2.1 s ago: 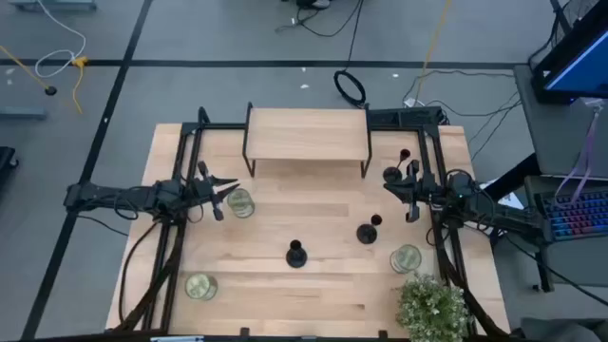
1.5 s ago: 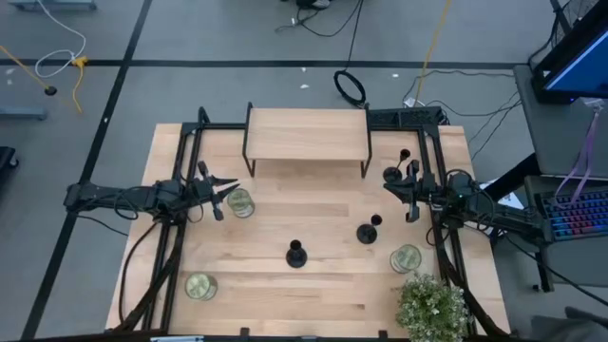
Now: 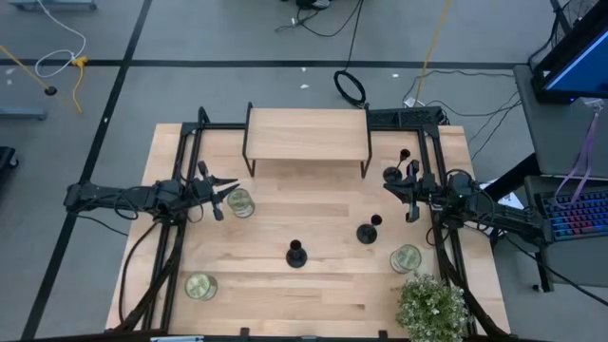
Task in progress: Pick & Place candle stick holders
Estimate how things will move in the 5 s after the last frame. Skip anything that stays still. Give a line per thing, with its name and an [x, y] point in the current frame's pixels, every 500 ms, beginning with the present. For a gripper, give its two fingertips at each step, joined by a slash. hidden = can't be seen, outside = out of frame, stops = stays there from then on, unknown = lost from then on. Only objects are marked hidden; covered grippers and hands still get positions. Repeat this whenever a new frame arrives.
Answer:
robot's left gripper: [238, 181]/[240, 185] [238, 181]/[240, 185] [238, 181]/[240, 185] [238, 181]/[240, 185] [238, 180]/[240, 184] [238, 180]/[240, 184] [238, 180]/[240, 184] [238, 180]/[240, 184] [238, 180]/[240, 184] [229, 175]/[230, 180] [231, 156]/[235, 168]
robot's right gripper: [382, 188]/[382, 188] [382, 188]/[382, 188] [382, 188]/[382, 188] [382, 188]/[382, 188] [382, 187]/[382, 187] [390, 180]/[390, 179] [389, 185]/[389, 185] [400, 181]/[402, 171] [393, 159]/[397, 152] [394, 163]/[398, 157] [397, 149]/[403, 144]

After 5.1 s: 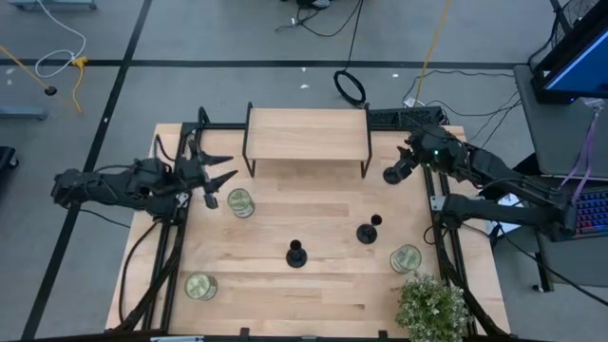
black candlestick holder: [396, 167] [396, 167] [396, 167] [395, 167] [395, 166] [394, 166] [394, 166] [394, 166] [395, 165] [389, 156] [377, 137]
robot's right gripper: [398, 146]/[404, 141] [406, 153]/[413, 147] [400, 165]/[407, 160] [392, 164]/[400, 160] [393, 162]/[395, 160] [393, 160]/[393, 160] [386, 170]/[387, 169] [391, 166]/[400, 161] [389, 160]/[397, 155] [394, 144]/[394, 143] [384, 107]/[384, 107]

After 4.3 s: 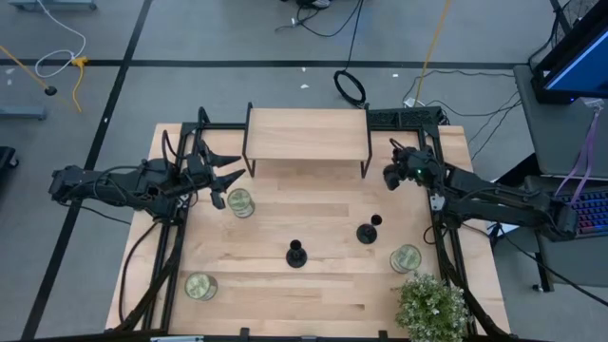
black candlestick holder: [395, 164] [383, 146] [370, 128] [357, 109] [358, 110] [353, 108] stops
robot's left gripper: [242, 157]/[246, 169] [242, 157]/[246, 169] [241, 156]/[245, 168] [241, 156]/[245, 168] [241, 156]/[245, 168] [241, 156]/[245, 168] [242, 157]/[245, 169] [246, 169]/[248, 182] [263, 203]/[262, 215] [284, 237]/[282, 249] [297, 248]/[295, 259]
robot's right gripper: [392, 157]/[393, 156] [403, 114]/[404, 114] [357, 105]/[357, 105] [354, 99]/[355, 98] [355, 100]/[356, 99] [352, 96]/[352, 96] [348, 98]/[350, 97] [351, 104]/[357, 99] [360, 131]/[367, 122] [361, 164]/[366, 155] [360, 169]/[364, 160]

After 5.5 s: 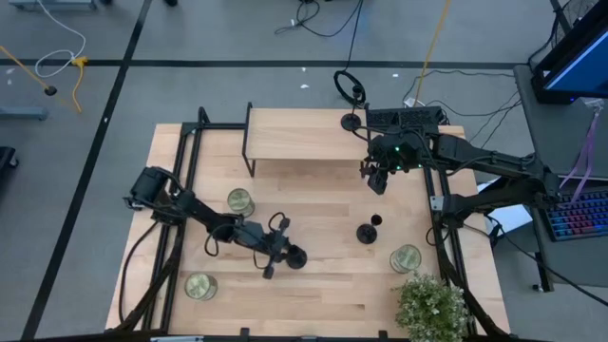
black candlestick holder: [296, 256] [300, 237] [276, 143] [264, 115] stops
robot's left gripper: [303, 258]/[302, 259] [300, 229]/[300, 230] [276, 122]/[277, 122] [266, 103]/[266, 103] [267, 102]/[268, 103] [267, 105]/[268, 106] [263, 105]/[271, 112] [250, 111]/[259, 121] [250, 118]/[257, 129] stops
robot's right gripper: [360, 169]/[364, 160] [360, 169]/[364, 160] [359, 168]/[363, 159] [359, 168]/[363, 159] [359, 168]/[363, 159] [358, 168]/[361, 159] [356, 187]/[358, 173] [365, 206]/[366, 193] [368, 217]/[367, 204] [366, 222]/[365, 207] [365, 225]/[363, 207]

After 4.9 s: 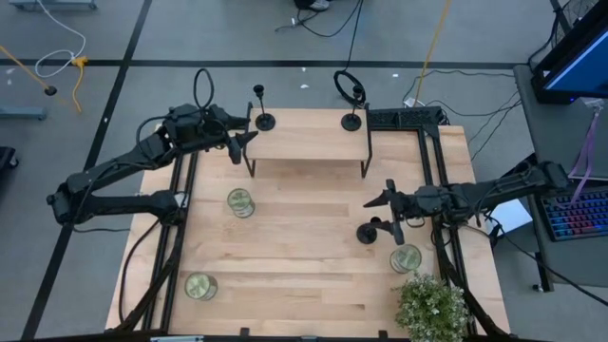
black candlestick holder: [369, 229] [369, 229] [369, 229] [369, 229] [369, 229] [369, 229] [368, 228] [359, 216] [324, 176] [304, 147] [305, 134]
robot's right gripper: [365, 224]/[363, 208] [372, 228]/[367, 209] [372, 234]/[366, 215] [378, 230]/[371, 210] [373, 231]/[368, 211] [371, 232]/[368, 216] [369, 232]/[367, 224] [357, 218]/[357, 217] [312, 186]/[312, 184] [298, 121]/[299, 120] [300, 107]/[300, 106]

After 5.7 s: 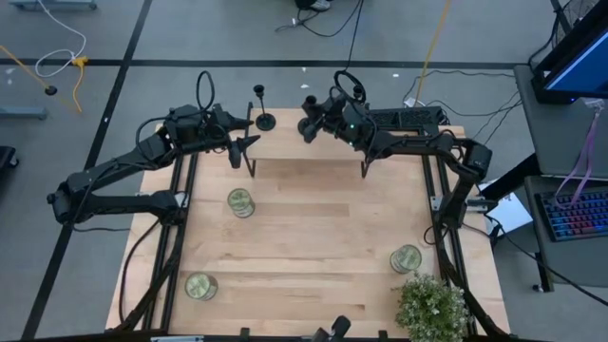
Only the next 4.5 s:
green glass candle holder: [240, 202] [240, 202] [240, 202] [240, 202] [241, 202] [250, 196] [261, 187] [268, 174] [262, 145] [263, 141]
robot's left gripper: [254, 122]/[259, 135] [252, 131]/[258, 144] [253, 170]/[255, 184] [243, 201]/[245, 215] [242, 206]/[243, 220] [243, 209]/[243, 213] [255, 216]/[255, 216] [265, 174]/[265, 174] [263, 149]/[263, 149] [264, 144]/[264, 145]
robot's right gripper: [303, 104]/[305, 102] [302, 107]/[308, 102] [312, 115]/[320, 107] [327, 148]/[334, 139] [332, 169]/[337, 159] stops

